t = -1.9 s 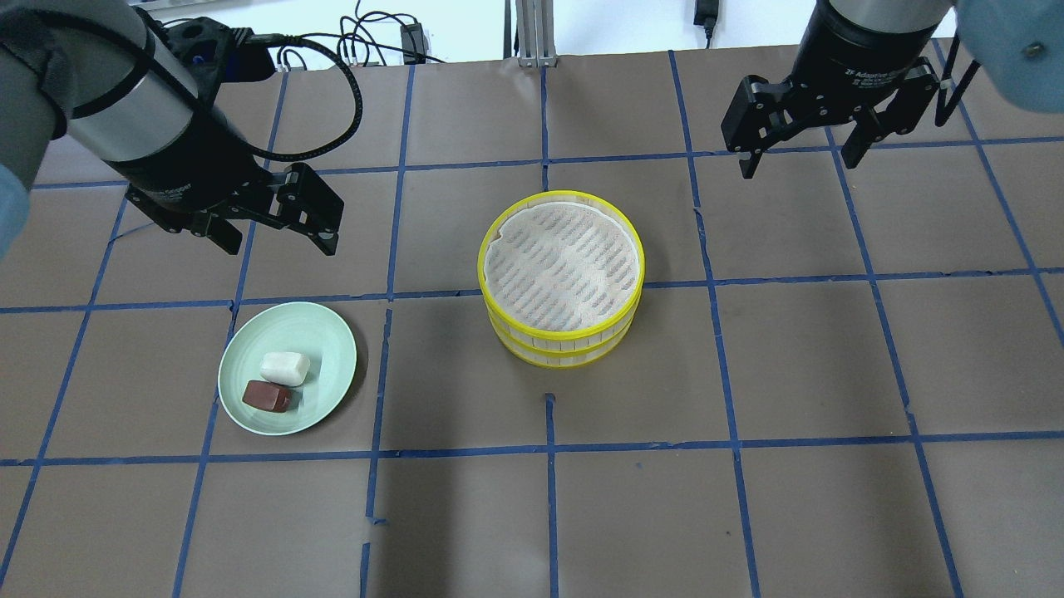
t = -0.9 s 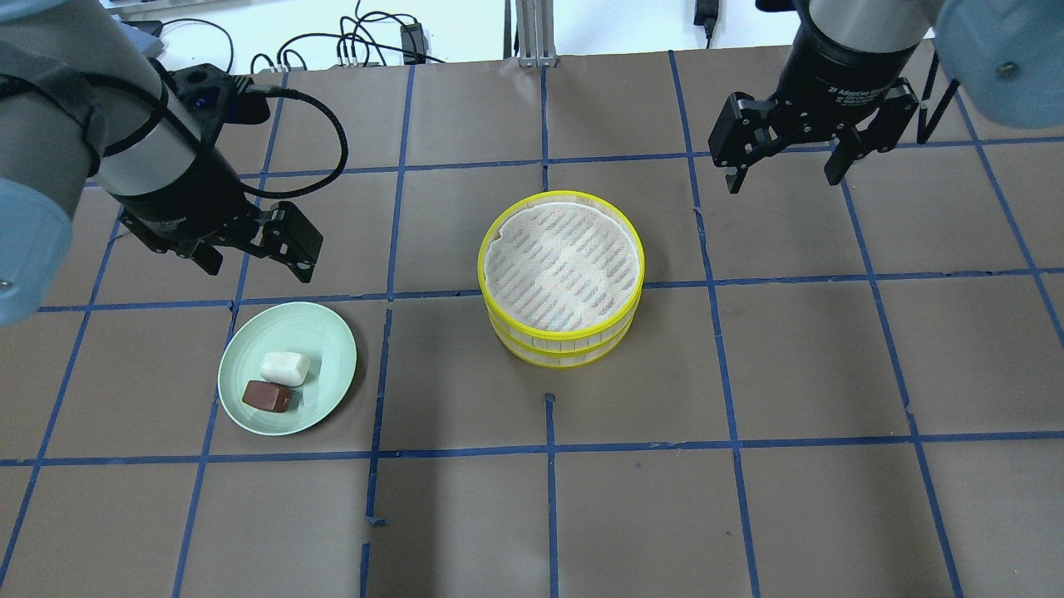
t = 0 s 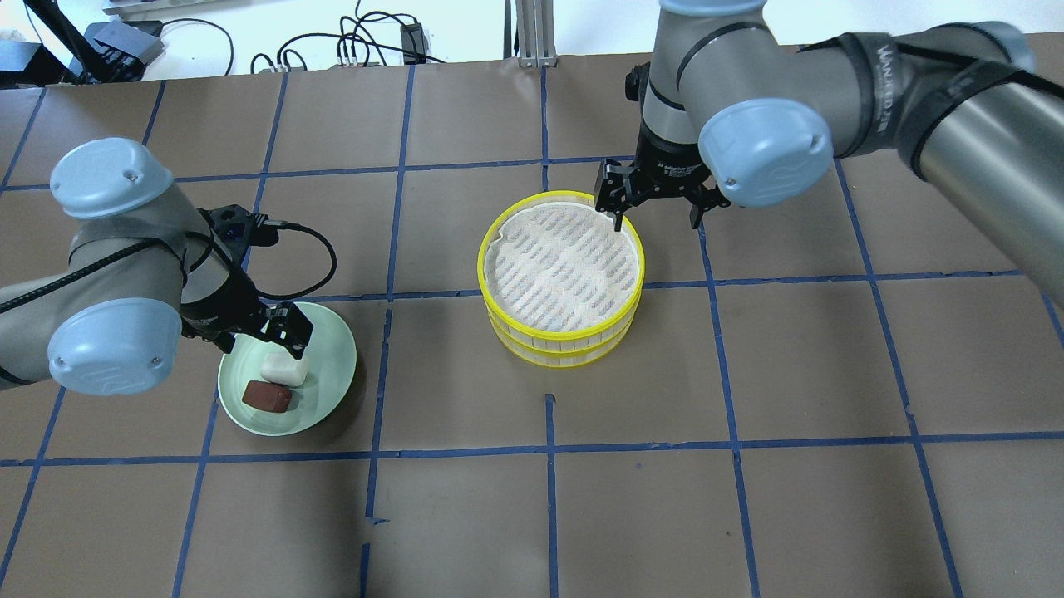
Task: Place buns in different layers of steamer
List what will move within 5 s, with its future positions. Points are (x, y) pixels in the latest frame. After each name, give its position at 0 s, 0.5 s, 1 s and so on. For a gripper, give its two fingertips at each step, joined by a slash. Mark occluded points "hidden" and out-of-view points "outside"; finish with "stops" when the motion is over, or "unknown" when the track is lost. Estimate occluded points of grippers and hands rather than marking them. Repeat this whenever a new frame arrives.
white bun: (286, 367) (286, 367) (280, 352) (273, 334) (266, 316) (415, 235) (525, 267) (550, 312) (550, 312) (550, 312) hidden
yellow steamer layer with white liner: (560, 269) (560, 269) (565, 261) (571, 252) (577, 243) (736, 237) (753, 248) (743, 246) (668, 236) (611, 241) (566, 261)
robot's left gripper: (231, 351)/(296, 356) (246, 356)/(306, 361) (258, 369)/(314, 373) (257, 353)/(284, 355) (273, 272)/(285, 271) (399, 229)/(410, 225) (491, 264)/(516, 246) (453, 262)/(510, 237) (314, 298)/(380, 292) (262, 361)/(324, 361) (246, 389)/(308, 393)
robot's right gripper: (620, 225)/(690, 223) (609, 252)/(673, 252) (625, 262)/(653, 262) (640, 255)/(646, 255) (718, 217)/(724, 217) (813, 223)/(819, 223) (828, 232)/(835, 231) (827, 232)/(833, 231) (766, 227)/(772, 227) (656, 262)/(662, 263) (633, 273)/(639, 274)

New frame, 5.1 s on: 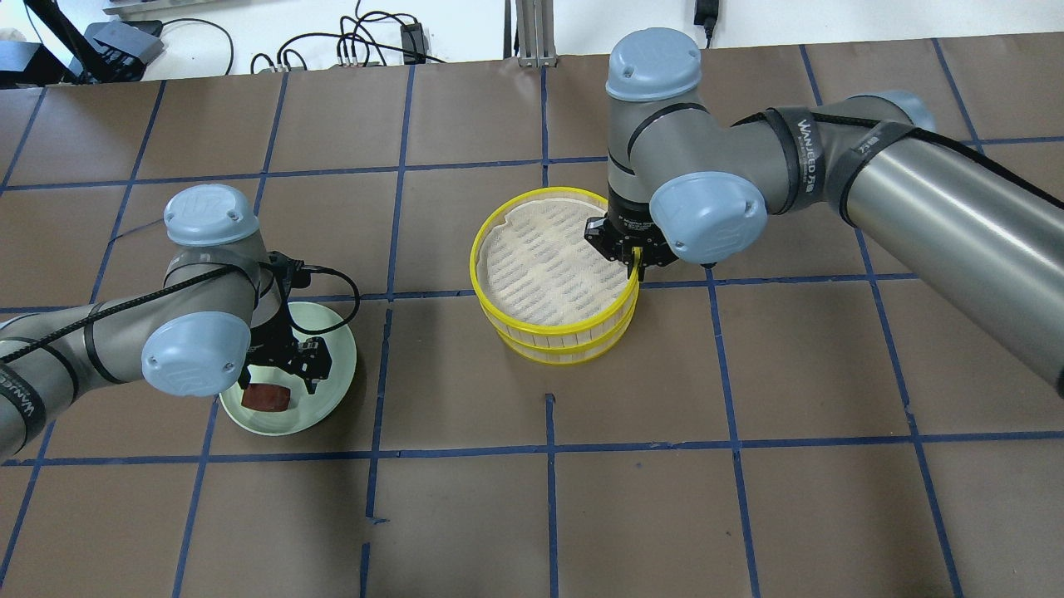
brown bun: (266, 397) (263, 398) (264, 380) (281, 319) (322, 252) (361, 238) (469, 223) (546, 231) (576, 240) (578, 226) (578, 226)
robot's left gripper: (246, 391)/(307, 395) (243, 400)/(299, 405) (256, 375)/(275, 376) (277, 303)/(284, 303) (314, 245)/(320, 243) (367, 229)/(372, 226) (469, 219)/(474, 214) (519, 237)/(546, 211) (446, 237)/(507, 204) (276, 233)/(351, 208) (157, 246)/(254, 227)
robot's right gripper: (632, 271)/(639, 271) (635, 275)/(641, 276) (635, 278)/(641, 278) (635, 272)/(641, 273) (631, 273)/(647, 275) (648, 229)/(696, 237) (715, 157)/(788, 167) (748, 187)/(847, 182) (742, 179)/(836, 171) stops

